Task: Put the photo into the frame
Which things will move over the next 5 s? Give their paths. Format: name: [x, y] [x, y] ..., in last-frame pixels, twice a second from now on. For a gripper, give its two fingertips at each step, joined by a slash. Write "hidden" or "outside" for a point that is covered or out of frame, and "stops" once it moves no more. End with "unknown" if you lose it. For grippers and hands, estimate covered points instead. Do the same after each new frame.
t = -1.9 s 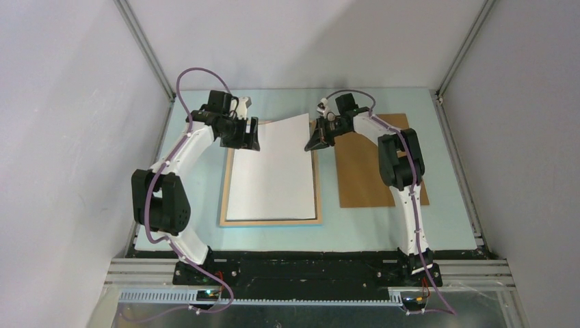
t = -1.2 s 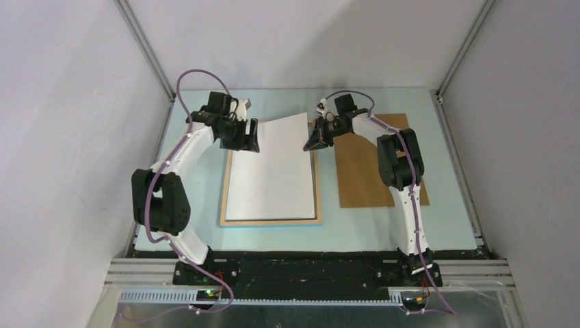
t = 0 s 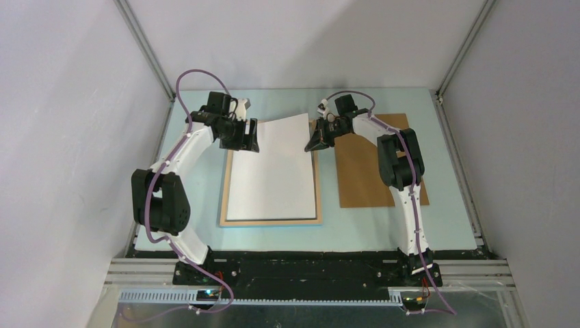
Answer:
robot's right gripper: [306, 150]/[306, 150] [306, 150]/[308, 151] [301, 151]/[310, 154] [303, 149]/[314, 152] [301, 152]/[311, 153] [288, 163]/[298, 160] [292, 164]/[302, 162] stops

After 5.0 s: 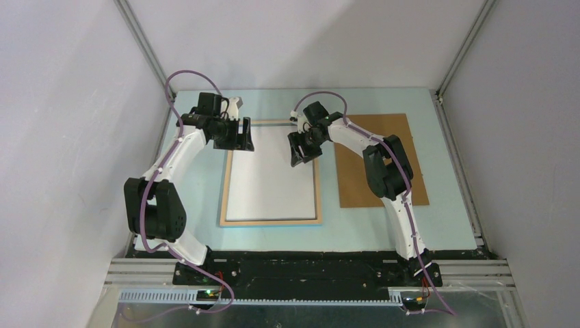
brown backing board: [377, 159] [377, 159] [377, 159] [377, 159] [377, 159] [377, 159] [379, 159] [380, 159] [380, 160] [375, 155] [367, 147]
robot's left gripper: [234, 148]/[253, 149] [234, 148]/[253, 149] [233, 148]/[254, 149] [247, 142]/[268, 146] [298, 141]/[318, 145] [323, 153]/[343, 153] [328, 155]/[348, 153] [339, 161]/[358, 159] [339, 162]/[358, 159] [336, 163]/[355, 160] [333, 168]/[351, 165]
robot's right gripper: [293, 165]/[304, 162] [292, 162]/[305, 159] [306, 133]/[321, 131] [360, 134]/[379, 135] [408, 147]/[427, 153] [415, 161]/[434, 167] [410, 162]/[428, 167] [405, 160]/[421, 165] [406, 162]/[421, 166] [408, 149]/[422, 153] [385, 136]/[397, 133]

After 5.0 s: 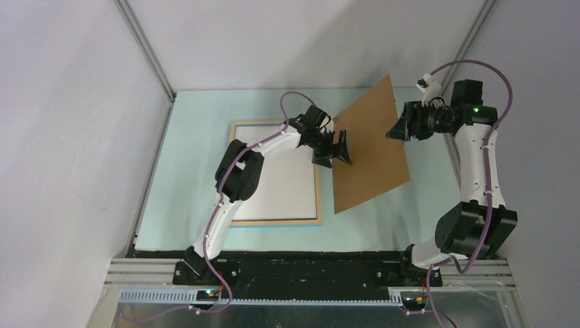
brown backing board: [367, 147] [355, 142] [350, 140] [345, 140] [338, 139] [325, 140] [318, 141] [311, 149] [306, 156] [280, 148] [271, 151]
robot's left gripper: [333, 168]/[351, 164] [327, 168]/[344, 164] [319, 145]/[335, 140] [325, 109]/[341, 103] [327, 101]/[343, 93] [322, 117]/[336, 109] [313, 122]/[320, 119] [304, 130]/[304, 130] [290, 136]/[290, 136] [258, 134]/[258, 134] [243, 140]/[243, 140]
robot's right gripper: [386, 136]/[398, 134] [359, 140]/[370, 136] [351, 135]/[362, 132] [343, 132]/[353, 129] [333, 136]/[342, 133] [329, 137]/[338, 134] [347, 142]/[357, 143] [351, 155]/[361, 158] [357, 154]/[366, 157] [352, 152]/[362, 154] [344, 157]/[354, 158]

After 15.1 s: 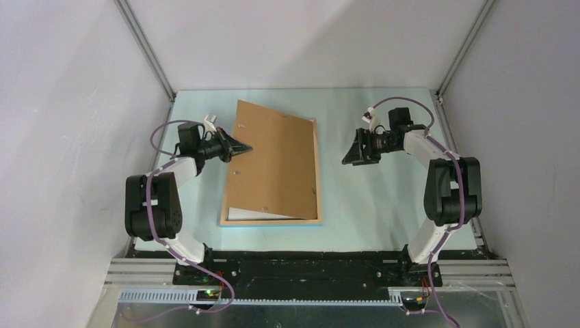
robot's left gripper: [252, 148]/[252, 148] [252, 148]/[252, 148] [252, 148]/[252, 148] [252, 149]/[253, 149] [252, 149]/[252, 149] [254, 148]/[254, 148] [254, 149]/[255, 148] [250, 156]/[258, 145] [242, 161]/[256, 148] stops

